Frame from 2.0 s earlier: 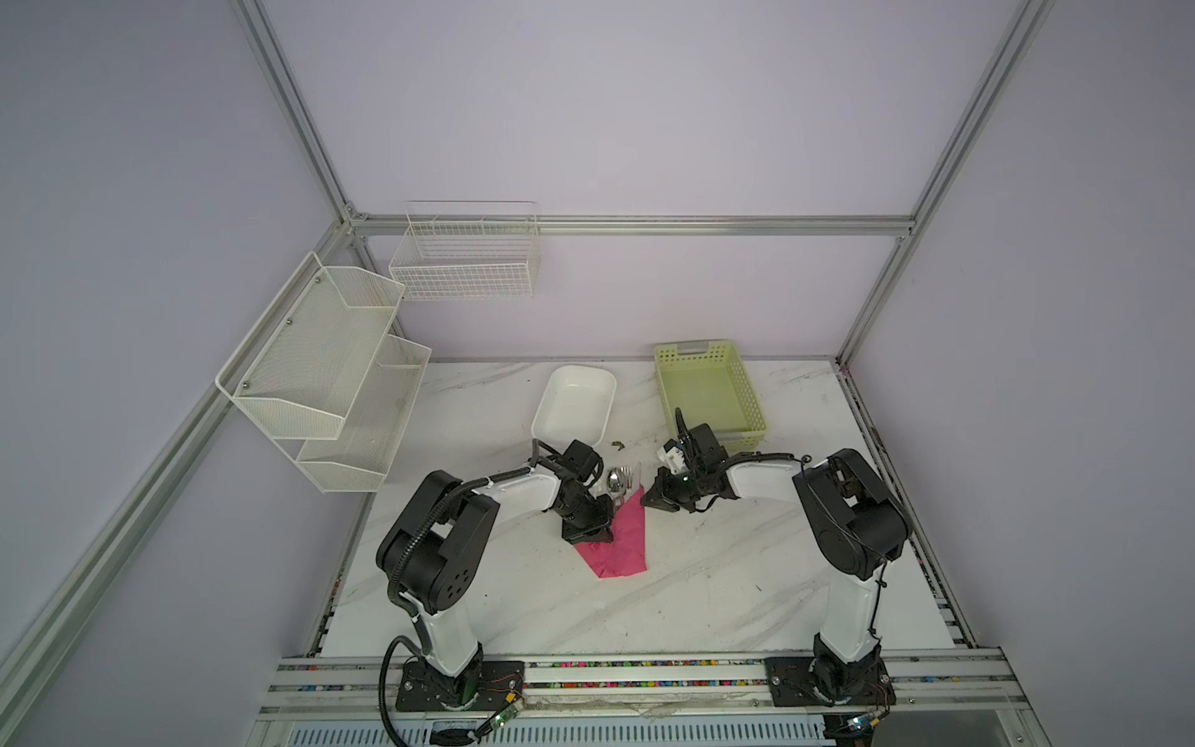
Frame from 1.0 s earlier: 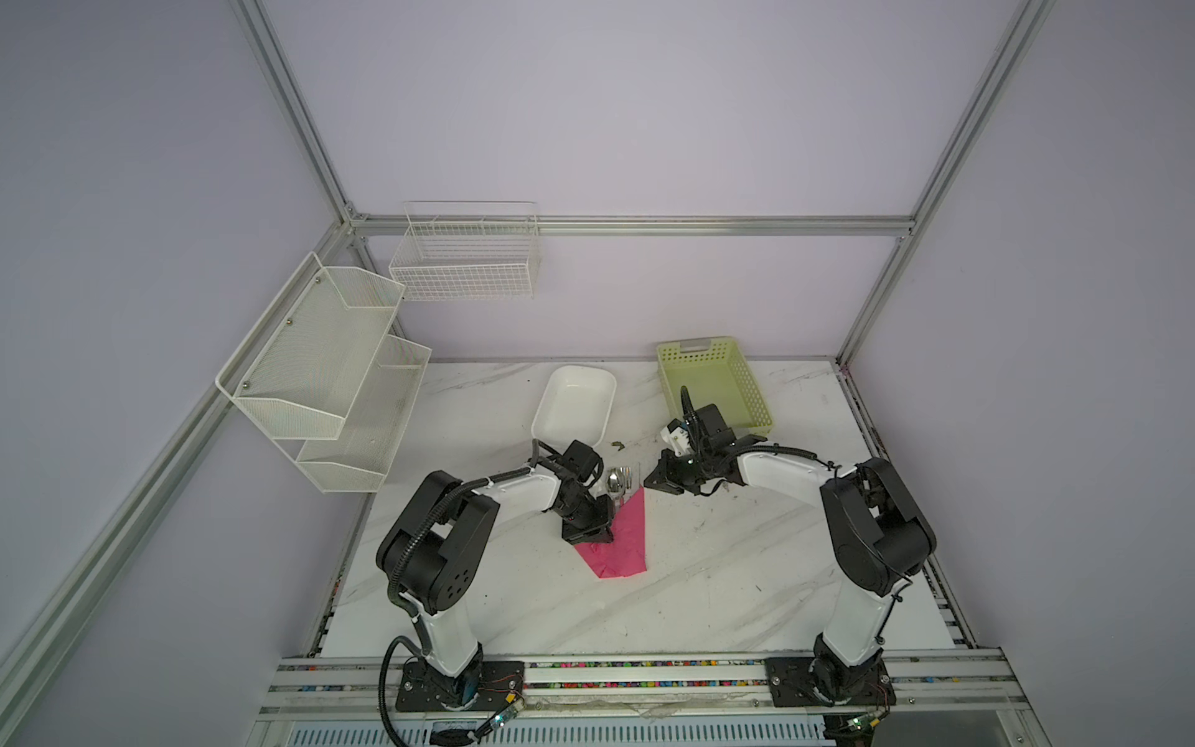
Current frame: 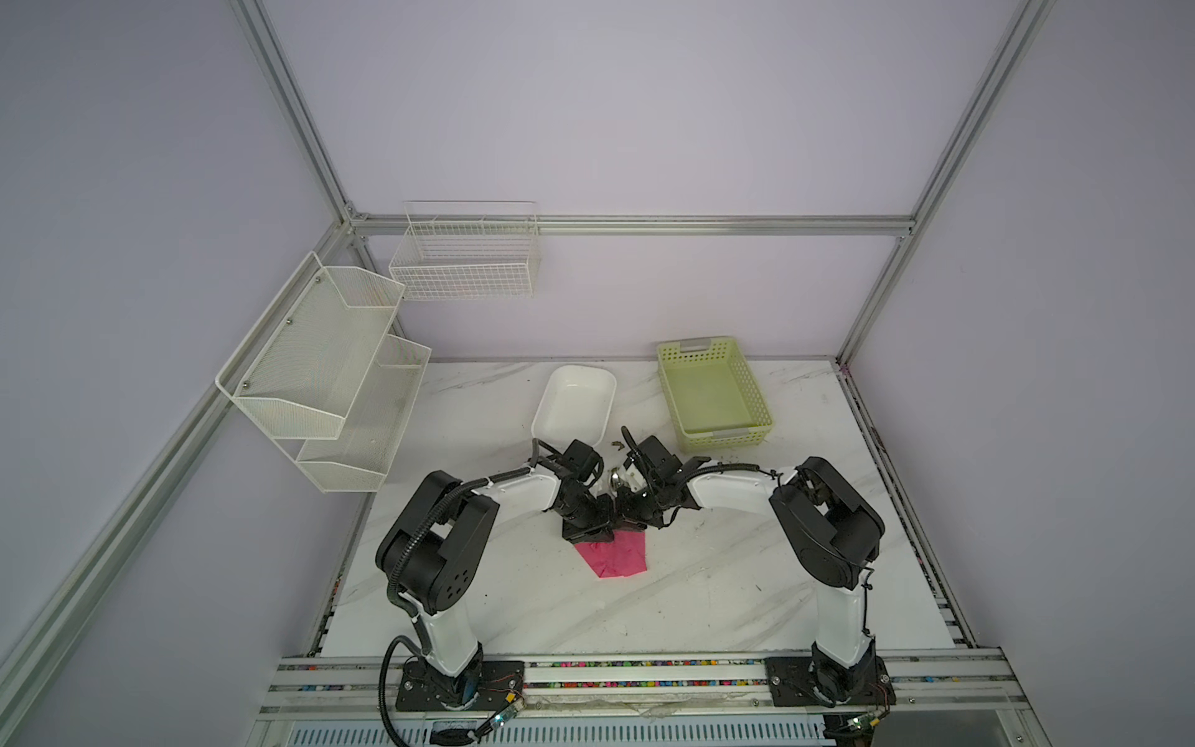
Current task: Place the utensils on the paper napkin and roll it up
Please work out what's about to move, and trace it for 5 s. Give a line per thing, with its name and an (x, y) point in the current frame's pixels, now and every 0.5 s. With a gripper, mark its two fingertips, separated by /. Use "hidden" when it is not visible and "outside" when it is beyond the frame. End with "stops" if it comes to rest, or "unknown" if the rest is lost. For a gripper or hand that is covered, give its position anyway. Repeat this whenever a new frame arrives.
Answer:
robot's left gripper: (611, 539)/(613, 538) (605, 539)/(607, 538) (603, 543)/(604, 543) (603, 543)/(604, 543) (597, 537)/(599, 537) (565, 545)/(579, 539) (583, 545)/(600, 537) (588, 555)/(603, 544) (601, 557)/(612, 549) (598, 546)/(609, 540) (602, 558)/(611, 553)

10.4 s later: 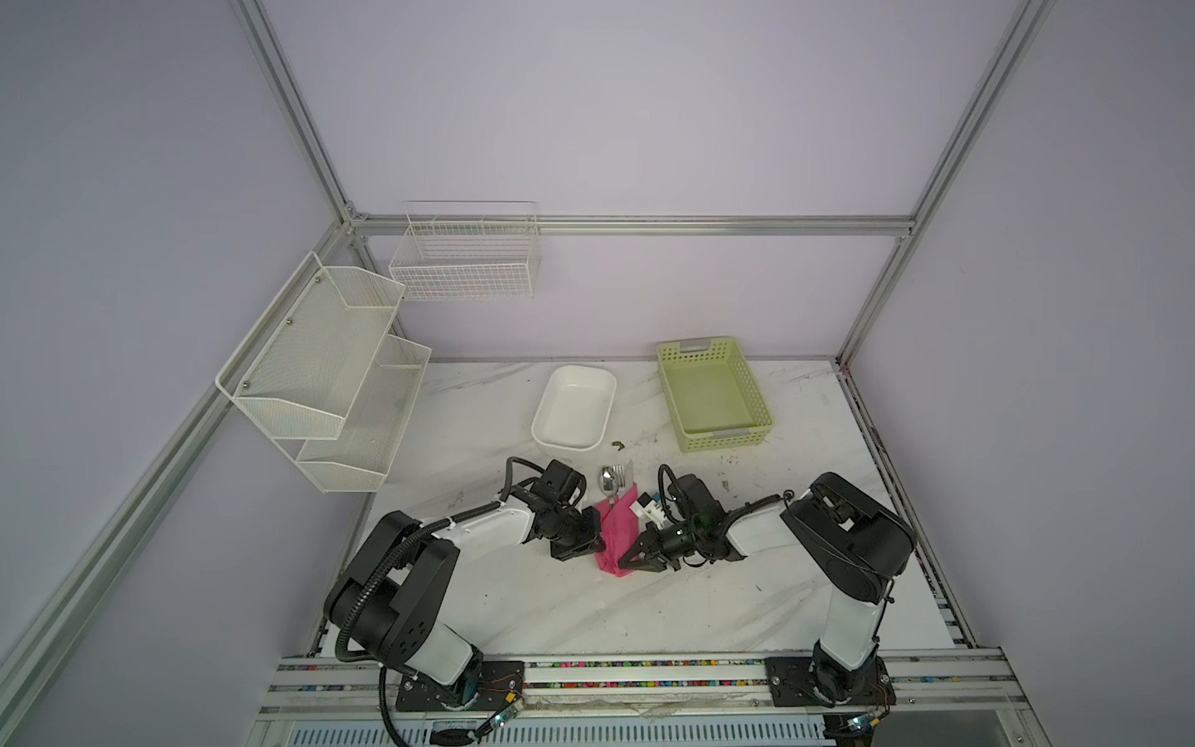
robot's left gripper: (604, 548)/(605, 547) (618, 543)/(618, 542) (626, 547)/(627, 546) (628, 547)/(628, 547) (627, 547)/(628, 546) (625, 547)/(627, 546) (631, 550)/(638, 548) (636, 548)/(652, 543) stops
robot's right gripper: (621, 566)/(621, 566) (620, 566)/(621, 566) (620, 566)/(621, 566) (635, 552)/(635, 552) (635, 560)/(635, 560) (633, 560)/(634, 561) (633, 561)/(634, 561) (641, 559)/(642, 560) (652, 557)/(654, 558) (657, 521)/(665, 526) (653, 523)/(653, 524)

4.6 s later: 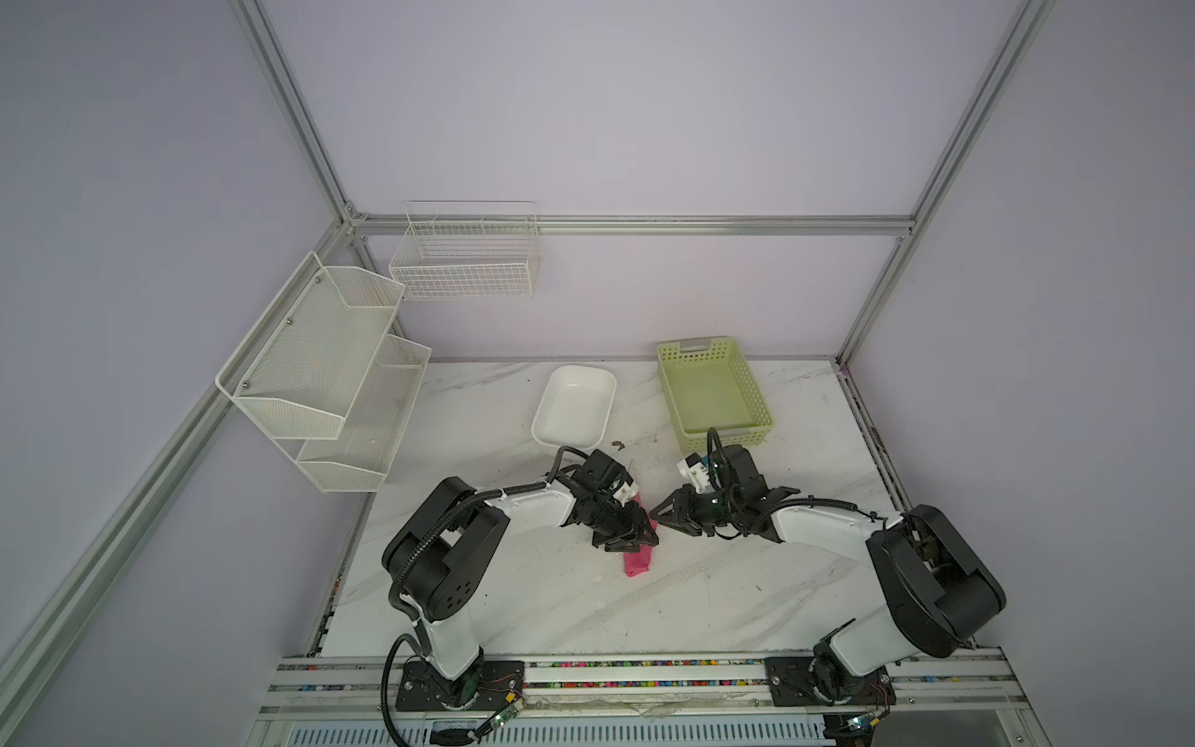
robot's right gripper: (652, 515)/(659, 520) (655, 525)/(656, 525) (667, 535)/(668, 536) (669, 537)/(670, 538) (671, 501)/(677, 503) (642, 528)/(643, 528) (646, 531)/(647, 531) stops

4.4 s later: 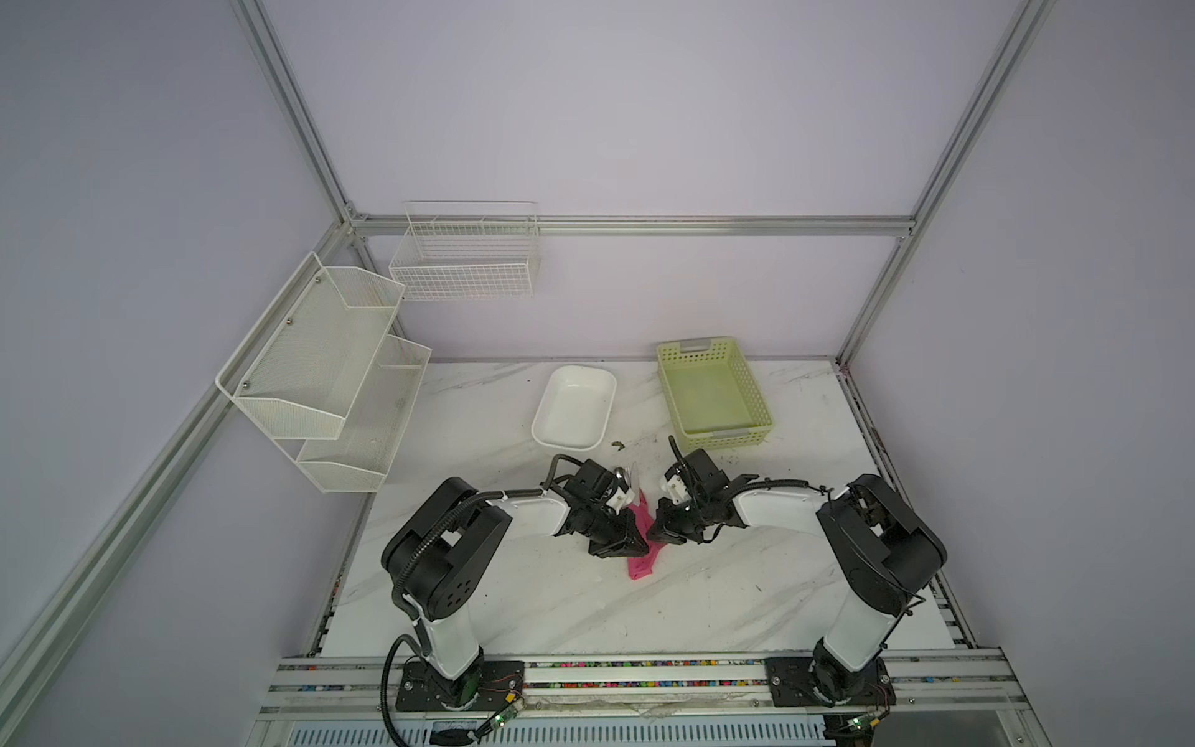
robot's left gripper: (642, 557)/(646, 555) (639, 562)/(644, 560) (639, 572)/(644, 571) (610, 536)/(623, 531) (607, 522)/(622, 513) (617, 518)/(631, 509) (625, 521)/(637, 511) (631, 527)/(641, 518) stops

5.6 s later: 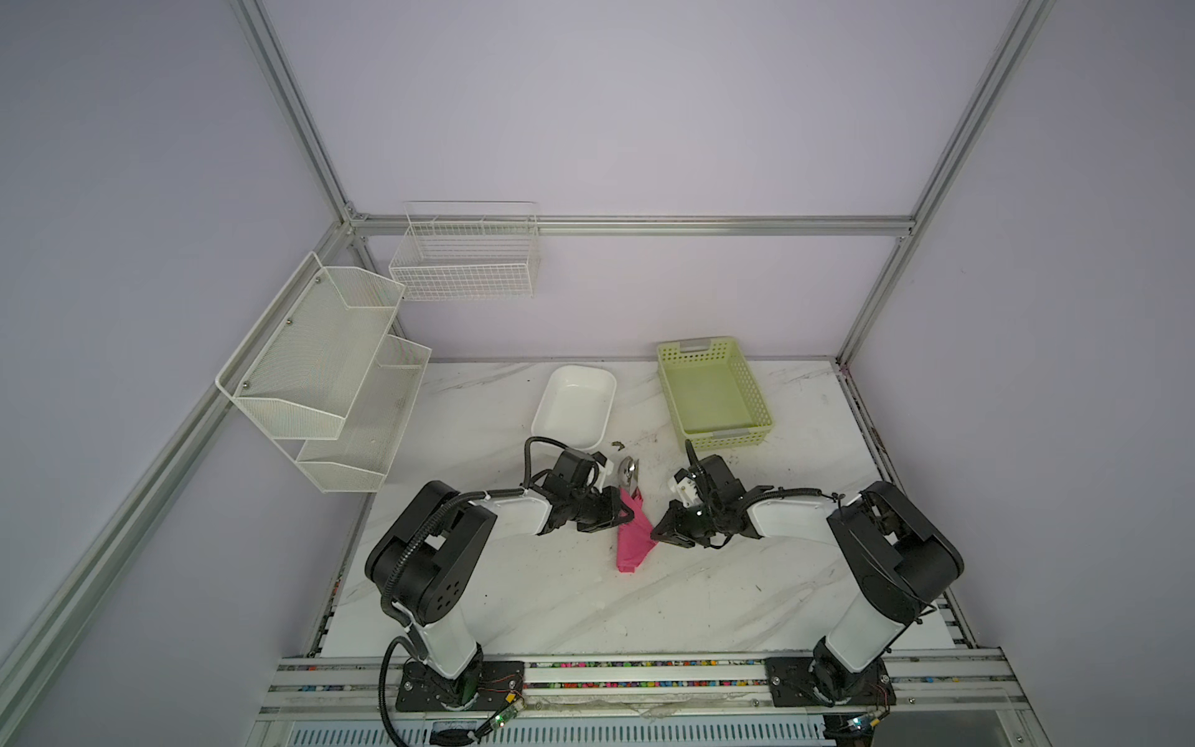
pink paper napkin: (635, 532) (637, 532) (636, 531) (634, 530) (633, 526) (633, 517) (635, 506) (635, 505) (639, 511) (640, 519) (642, 527)
metal spoon: (629, 502) (629, 502) (629, 499) (628, 499) (629, 494) (628, 487) (627, 478) (628, 475) (631, 481) (631, 491) (631, 500)
metal fork: (631, 504) (631, 504) (631, 501) (631, 501) (631, 496) (631, 489) (631, 480) (630, 479) (633, 485) (634, 493) (634, 502)
robot's left gripper: (630, 516)/(632, 515) (629, 516)/(631, 515) (629, 515)/(631, 514) (629, 516)/(631, 514) (631, 510)/(633, 509) (632, 503)/(634, 502) (635, 492)/(637, 491) (636, 490)/(637, 489) (637, 499)/(639, 497) (633, 520)/(641, 512) (633, 521)/(641, 513)
robot's right gripper: (652, 535)/(656, 537) (660, 519)/(666, 521) (638, 527)/(647, 533) (632, 528)/(639, 535) (628, 522)/(636, 530) (627, 518)/(636, 527) (624, 508)/(633, 517) (626, 508)/(632, 513) (631, 516)/(637, 520) (635, 533)/(636, 533) (634, 532)/(638, 533)

